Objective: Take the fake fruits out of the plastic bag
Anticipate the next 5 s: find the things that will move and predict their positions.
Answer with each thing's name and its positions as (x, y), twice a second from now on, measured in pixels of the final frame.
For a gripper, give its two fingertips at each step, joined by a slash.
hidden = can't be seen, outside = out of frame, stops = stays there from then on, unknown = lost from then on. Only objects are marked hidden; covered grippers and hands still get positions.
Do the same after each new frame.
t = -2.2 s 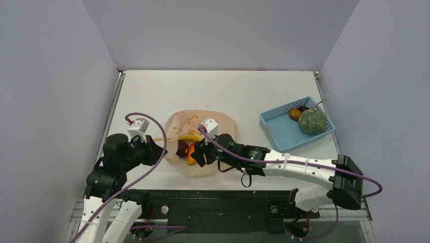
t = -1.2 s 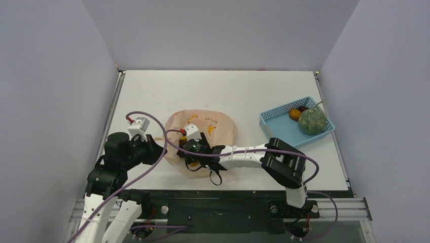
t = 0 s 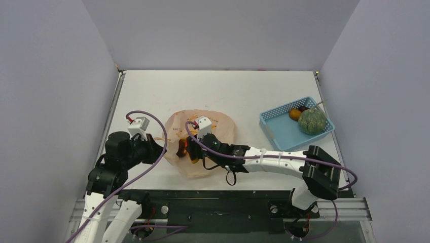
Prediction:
red-orange mango: (193, 150) (222, 124) (281, 126) (281, 125) (279, 124) stops
robot's right gripper: (188, 147)/(196, 143) (217, 121)/(225, 119) (280, 117)/(288, 123) (286, 125)/(293, 131) (280, 115)/(291, 124) (261, 110)/(274, 116) (212, 125)/(222, 122) (178, 160)/(186, 156) (177, 151)/(188, 148) (172, 146)/(184, 143) (177, 148)/(188, 144)

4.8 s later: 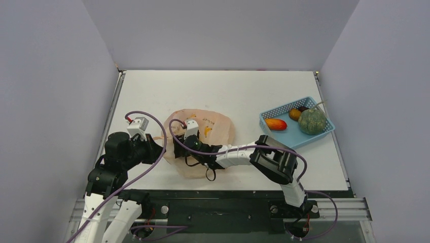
dark maroon fruit: hidden (187, 148) (189, 137) (227, 112) (283, 116) (292, 128) (290, 130) (289, 131) stops
robot's right gripper: (173, 147)/(184, 143) (185, 149)/(195, 145) (186, 139)/(197, 135) (227, 106)/(236, 107) (283, 114)/(291, 123) (294, 122)/(302, 131) (291, 122)/(302, 133) (275, 118)/(288, 125) (221, 130)/(233, 125) (202, 153)/(210, 144) (203, 146)/(210, 139)

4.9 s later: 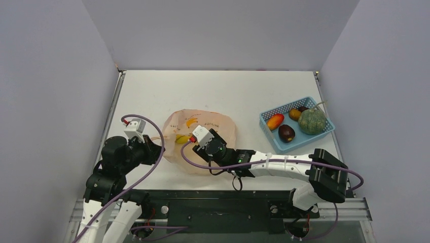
translucent peach plastic bag: (200, 142) (200, 141) (200, 141) (200, 140) (198, 134) (198, 135) (198, 136) (199, 135) (200, 132) (204, 133) (205, 136)
yellow banana: (193, 142) (192, 141) (192, 140) (192, 139) (193, 137) (191, 139) (192, 140) (194, 137) (201, 132) (201, 121) (204, 103)
yellow banana: hidden hidden hidden hidden (187, 134) hidden hidden hidden (188, 134) (195, 135) (200, 133)
robot's right gripper: (202, 147)/(210, 140) (196, 152)/(201, 145) (188, 151)/(190, 148) (189, 145)/(194, 141) (198, 140)/(206, 134) (197, 143)/(201, 139) (196, 145)/(200, 142) (202, 144)/(206, 141) (209, 139)/(213, 137) (207, 129)/(210, 127) (206, 109)/(211, 107)

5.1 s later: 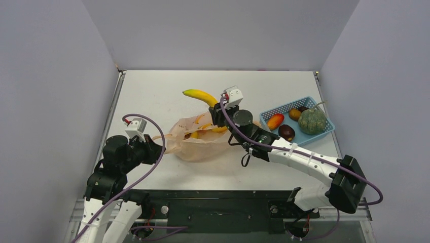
yellow banana: (204, 100) (237, 91) (296, 94) (304, 112) hidden (293, 132) stops
yellow banana: (200, 132) (202, 130) (196, 138) (196, 138) (196, 138) (198, 140) (195, 142) (194, 141) (194, 141) (192, 139) (187, 138)
robot's right gripper: (210, 108)/(215, 107) (240, 101)/(244, 101) (293, 108)/(297, 111) (298, 125)/(302, 130) (289, 113)/(301, 125) (228, 116)/(239, 115) (199, 170)/(203, 167) (199, 150)/(205, 149) (191, 139)/(199, 139) (180, 135)/(192, 135) (181, 128)/(192, 129)

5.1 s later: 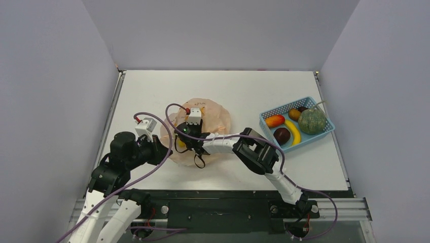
translucent peach plastic bag: (198, 132) (203, 134) (208, 135) (212, 142) (210, 149) (211, 150) (213, 153) stops
yellow banana: (186, 138) (195, 139) (205, 140) (209, 144) (213, 148) (206, 145) (199, 128) (217, 109) (276, 113) (284, 127) (287, 132)
orange peach: hidden hidden hidden (211, 132) (209, 142) (211, 141) stops
robot's left gripper: (172, 151)/(172, 151) (172, 151)/(172, 151) (172, 151)/(172, 151) (170, 150)/(170, 150) (160, 146)/(160, 146) stops
robot's right gripper: (184, 127)/(192, 128) (207, 127)/(212, 127) (201, 134)/(206, 133) (202, 139)/(208, 136) (208, 140)/(214, 137) (203, 146)/(207, 140) (194, 128)/(199, 124) (216, 98)/(222, 98) (284, 109)/(289, 113) (294, 121)/(299, 125) (295, 123)/(302, 127)

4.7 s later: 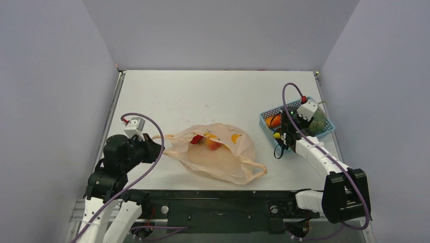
translucent peach plastic bag: (214, 152) (214, 153) (214, 153) (214, 153) (213, 152) (211, 150) (212, 149) (214, 148) (216, 145) (216, 141) (213, 136)
robot's left gripper: (164, 147)/(164, 147) (164, 147)/(164, 147) (164, 147)/(164, 147) (165, 147)/(165, 147) (165, 147)/(165, 147) (165, 147)/(165, 147) (166, 147)/(166, 147) (172, 152)/(172, 152) (184, 164)/(184, 164) (190, 164)/(190, 164) (185, 161)/(185, 161)
robot's right gripper: (295, 122)/(300, 126) (294, 122)/(304, 127) (285, 115)/(296, 120) (233, 119)/(244, 116) (191, 163)/(195, 158) (191, 166)/(194, 163) (189, 156)/(197, 150) (198, 149)/(207, 145) (205, 138)/(217, 138) (202, 124)/(217, 127) (202, 121)/(212, 122)

